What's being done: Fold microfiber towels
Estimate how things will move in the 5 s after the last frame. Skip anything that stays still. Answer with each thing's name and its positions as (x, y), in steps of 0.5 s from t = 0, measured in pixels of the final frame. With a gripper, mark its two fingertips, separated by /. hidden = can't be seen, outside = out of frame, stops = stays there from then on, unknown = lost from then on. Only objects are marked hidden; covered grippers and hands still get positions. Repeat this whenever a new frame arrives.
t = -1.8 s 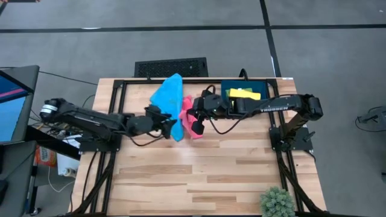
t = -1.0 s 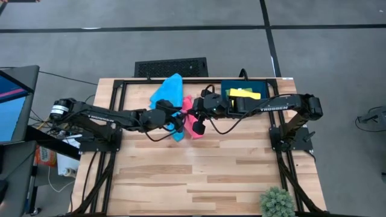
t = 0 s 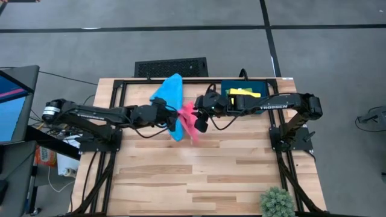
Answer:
pink towel: (189, 119) (176, 119) (177, 125) (176, 128) (175, 131) (175, 133) (175, 133) (175, 133) stops
robot's left gripper: (181, 112)/(181, 112) (169, 104)/(169, 104) (173, 116)/(173, 116) (167, 126)/(167, 126) (169, 120)/(169, 120) (170, 119)/(170, 119) (174, 119)/(174, 119) (173, 121)/(173, 121) (173, 129)/(173, 129) (164, 139)/(164, 139) (166, 142)/(166, 143)
robot's right gripper: (192, 113)/(194, 108) (187, 125)/(189, 118) (178, 129)/(180, 123) (182, 123)/(184, 117) (175, 130)/(177, 124) (174, 130)/(175, 125) (174, 125)/(176, 120) (178, 125)/(179, 122) (180, 126)/(180, 126) (181, 131)/(182, 131) (182, 133)/(182, 133)

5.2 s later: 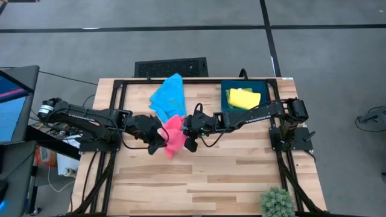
pink towel: (173, 135) (174, 134) (174, 134) (174, 134) (170, 131) (165, 128) (165, 126) (165, 126) (165, 126) (173, 118) (181, 113)
robot's left gripper: (165, 141)/(167, 146) (175, 142)/(177, 148) (178, 126)/(182, 133) (172, 127)/(173, 130) (160, 124)/(160, 124) (153, 117)/(153, 117) (154, 116)/(154, 116) (155, 115)/(155, 115) (156, 116)/(156, 116) (155, 119)/(155, 119) (163, 96)/(163, 96)
robot's right gripper: (182, 133)/(182, 133) (182, 127)/(182, 127) (182, 124)/(182, 124) (183, 125)/(183, 124) (180, 126)/(181, 124) (174, 131)/(176, 125) (166, 143)/(169, 137) (163, 139)/(165, 134) (164, 133)/(165, 133) (185, 130)/(185, 130) (210, 87)/(210, 87)

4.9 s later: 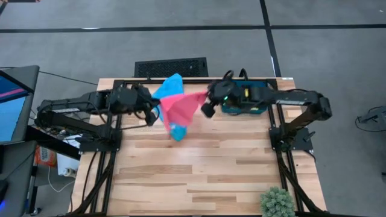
pink towel: (180, 109) (186, 127) (191, 145) (193, 151) (193, 154) (193, 154) (193, 154) (193, 154) (193, 155) (193, 157) (193, 158)
robot's left gripper: (162, 101)/(162, 101) (170, 105)/(170, 105) (168, 154)/(168, 154) (159, 173)/(159, 179) (156, 178)/(156, 183) (169, 177)/(169, 184) (175, 184)/(173, 193) (175, 180)/(173, 188) (175, 181)/(174, 186) (171, 183)/(171, 183) (167, 182)/(167, 182)
robot's right gripper: (205, 94)/(205, 94) (219, 102)/(219, 102) (213, 162)/(213, 162) (205, 177)/(205, 177) (204, 177)/(204, 177) (204, 176)/(204, 176) (204, 176)/(204, 176) (204, 176)/(204, 176) (204, 177)/(204, 177) (205, 179)/(206, 178) (209, 192)/(211, 187)

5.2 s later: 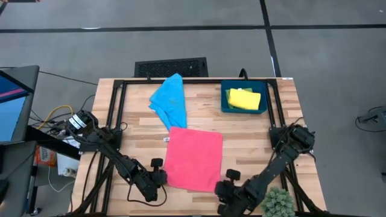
pink towel: (193, 159) (193, 159) (193, 161) (195, 170) (195, 166) (194, 163) stops
robot's left gripper: (166, 182)/(166, 182) (166, 181)/(166, 181) (166, 182)/(166, 182) (161, 197)/(161, 197) (167, 175)/(167, 175) (170, 156)/(170, 156) (171, 149)/(171, 149) (170, 147)/(170, 148) (172, 144)/(174, 150) (181, 160)/(181, 165) (186, 164)/(186, 168)
robot's right gripper: (216, 193)/(217, 187) (216, 195)/(216, 189) (218, 194)/(218, 192) (221, 209)/(221, 209) (223, 188)/(223, 188) (224, 166)/(224, 165) (223, 161)/(223, 160) (221, 157)/(222, 154) (219, 161)/(221, 156) (217, 182)/(218, 176) (219, 183)/(220, 179)

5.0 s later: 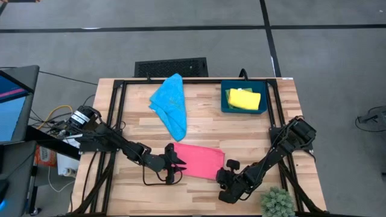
pink towel: (194, 161) (193, 160) (190, 160) (187, 162) (182, 163) stops
robot's left gripper: (186, 164)/(186, 168) (185, 165)/(185, 169) (184, 166)/(184, 170) (181, 167)/(182, 171) (169, 168)/(170, 172) (167, 166)/(168, 170) (167, 166)/(168, 170) (170, 167)/(171, 171) (172, 165)/(173, 169) stops
robot's right gripper: (219, 183)/(220, 179) (216, 178)/(216, 177) (200, 171)/(200, 171) (191, 176)/(191, 175) (182, 182)/(182, 181) (176, 177)/(176, 176) (174, 176)/(173, 173) (194, 169)/(191, 160) (198, 171)/(196, 163) stops

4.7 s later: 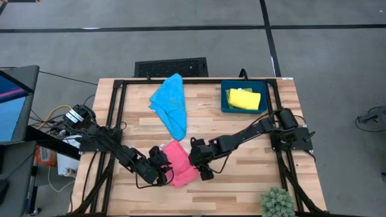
robot's right gripper: (195, 169)/(193, 162) (196, 168)/(195, 164) (190, 163)/(190, 163) (186, 157)/(186, 156) (184, 154)/(184, 152) (189, 161)/(188, 158) (196, 167)/(195, 163) stops

